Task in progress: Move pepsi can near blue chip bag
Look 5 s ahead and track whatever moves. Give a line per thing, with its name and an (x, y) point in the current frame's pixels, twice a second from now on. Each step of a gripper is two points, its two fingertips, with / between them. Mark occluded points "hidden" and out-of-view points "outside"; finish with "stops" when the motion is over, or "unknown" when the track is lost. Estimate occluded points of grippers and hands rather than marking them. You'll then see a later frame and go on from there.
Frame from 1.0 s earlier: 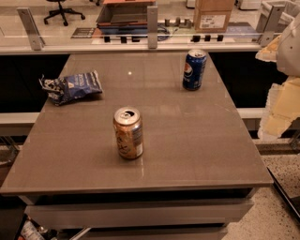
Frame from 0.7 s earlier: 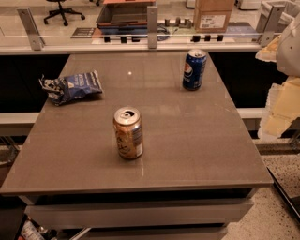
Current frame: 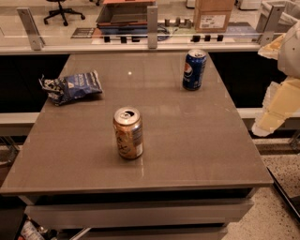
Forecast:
robot gripper: (258, 132)/(260, 53) (242, 122)/(261, 52) (226, 112)/(255, 55) (214, 106)/(249, 57) (208, 105)/(243, 57) (200, 99)/(236, 56) (200, 92)/(238, 55) (199, 85)/(238, 53) (193, 79)/(229, 51) (186, 73)/(216, 51) (183, 67)/(203, 52)

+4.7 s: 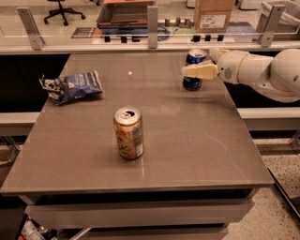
blue pepsi can: (194, 70) (194, 70) (193, 70) (189, 67) (180, 61) (156, 56) (137, 56) (122, 59) (114, 65) (112, 72) (112, 75)
robot gripper: (184, 71)/(211, 51) (183, 65)/(199, 52) (183, 63)/(192, 53) (179, 61)/(187, 51) (168, 55)/(177, 45) (143, 50)/(151, 39) (124, 51)/(132, 39) (108, 54)/(117, 42) (100, 60)/(108, 48) (98, 67)/(106, 55) (98, 68)/(107, 57)

